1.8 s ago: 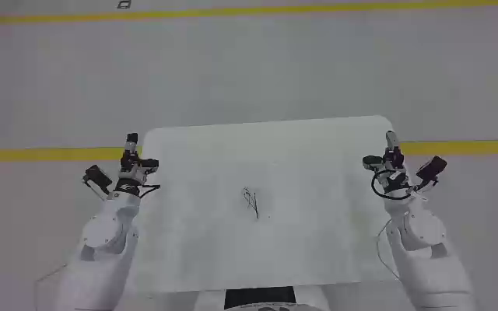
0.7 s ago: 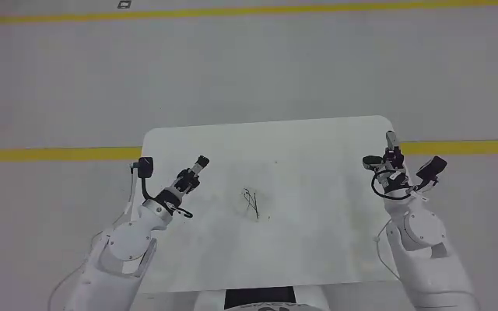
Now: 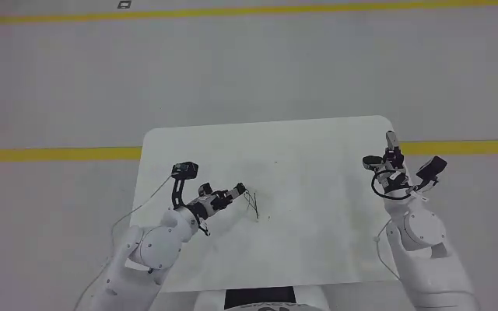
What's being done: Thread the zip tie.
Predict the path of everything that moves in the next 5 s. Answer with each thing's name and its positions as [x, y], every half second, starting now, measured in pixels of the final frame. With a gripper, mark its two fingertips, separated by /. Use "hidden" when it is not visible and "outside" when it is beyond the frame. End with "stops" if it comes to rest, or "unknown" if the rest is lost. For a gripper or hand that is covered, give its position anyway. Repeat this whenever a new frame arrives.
left gripper: [243, 187]/[206, 187] [250, 197]/[211, 190] [255, 199]/[217, 192] [257, 205]/[222, 197] [258, 211]/[223, 200] [262, 208]/[225, 198] [263, 207]/[227, 198] [262, 207]/[230, 199] [261, 207]/[233, 200] [257, 208]/[239, 202] [255, 207]/[243, 203]

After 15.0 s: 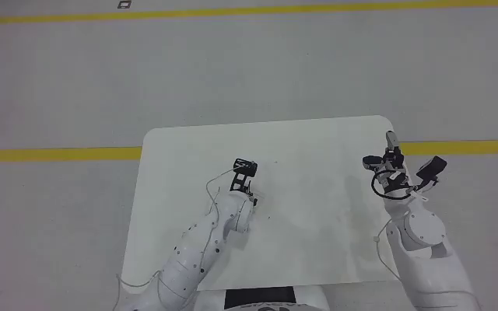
black zip tie: hidden hidden [246, 194] [241, 199] [232, 203] [225, 204] [225, 201] [226, 197] stops
left gripper: [255, 202]/[249, 201] [255, 202]/[249, 201] [254, 202]/[248, 200] [243, 207]/[240, 203] [231, 211]/[230, 206] [224, 211]/[224, 207] [224, 208]/[224, 203] [226, 203]/[225, 199] stops
right gripper: [390, 132]/[365, 162] [390, 132]/[365, 162] [390, 132]/[365, 162] [390, 132]/[365, 162] [390, 132]/[365, 162] [390, 132]/[365, 162] [390, 132]/[365, 162] [390, 132]/[365, 162] [369, 139]/[351, 167] [317, 157]/[316, 180] [283, 167]/[294, 186]

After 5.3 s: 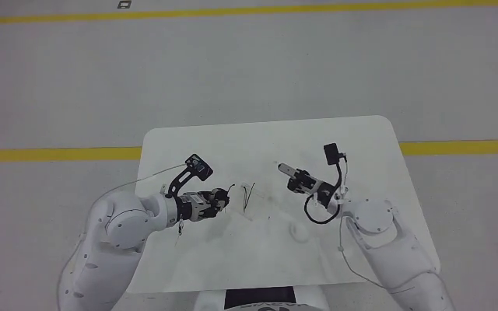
right gripper: [279, 166]/[290, 185] [261, 172]/[268, 192] [260, 177]/[269, 203] [257, 170]/[268, 199] [254, 164]/[265, 194] [250, 160]/[262, 190] [247, 160]/[259, 190] [243, 173]/[249, 186] [240, 181]/[244, 189] [238, 187]/[241, 192] [239, 187]/[241, 192]

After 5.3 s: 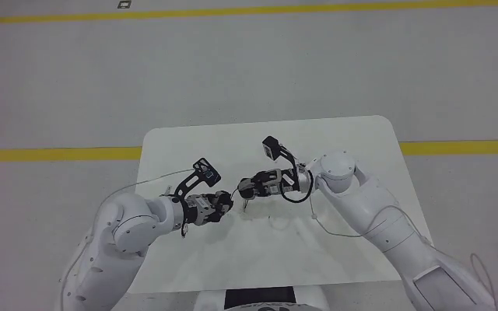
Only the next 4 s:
black zip tie: [232, 197] [236, 190] [235, 185] [233, 180] [225, 175] [217, 171] [214, 170] [218, 172] [222, 175]
left gripper: [232, 204]/[229, 197] [241, 218]/[216, 186] [226, 193]/[209, 180] [209, 189]/[207, 186] [216, 189]/[202, 180] [222, 189]/[198, 174] [225, 188]/[199, 171] [225, 185]/[209, 173] [224, 182]/[219, 176]
right gripper: [239, 187]/[241, 191] [244, 181]/[247, 186] [245, 176]/[247, 181] [242, 173]/[244, 177] [235, 169]/[237, 174] [229, 166]/[231, 170] [225, 165]/[227, 169] [227, 169]/[228, 173] [228, 173]/[230, 177]

